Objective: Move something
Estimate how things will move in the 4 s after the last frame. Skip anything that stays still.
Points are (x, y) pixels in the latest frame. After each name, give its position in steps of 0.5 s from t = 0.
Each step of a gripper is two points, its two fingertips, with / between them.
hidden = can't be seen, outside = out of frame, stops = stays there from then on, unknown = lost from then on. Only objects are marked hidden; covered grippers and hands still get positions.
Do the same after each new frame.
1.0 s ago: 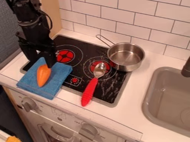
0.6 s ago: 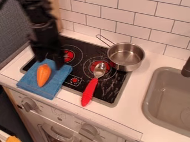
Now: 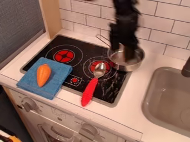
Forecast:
silver pan with wire handle: (125, 56) (125, 56) (126, 56) (125, 56) (106, 53) (82, 49) (67, 47) (65, 48) (63, 49)
black robot gripper: (115, 50)/(128, 61) (128, 60)/(139, 71) (131, 64)/(137, 71) (132, 64)/(135, 68) (115, 57)/(118, 62) (93, 51)/(97, 56) (79, 47)/(83, 52) (76, 49)/(82, 53) (75, 50)/(81, 53)

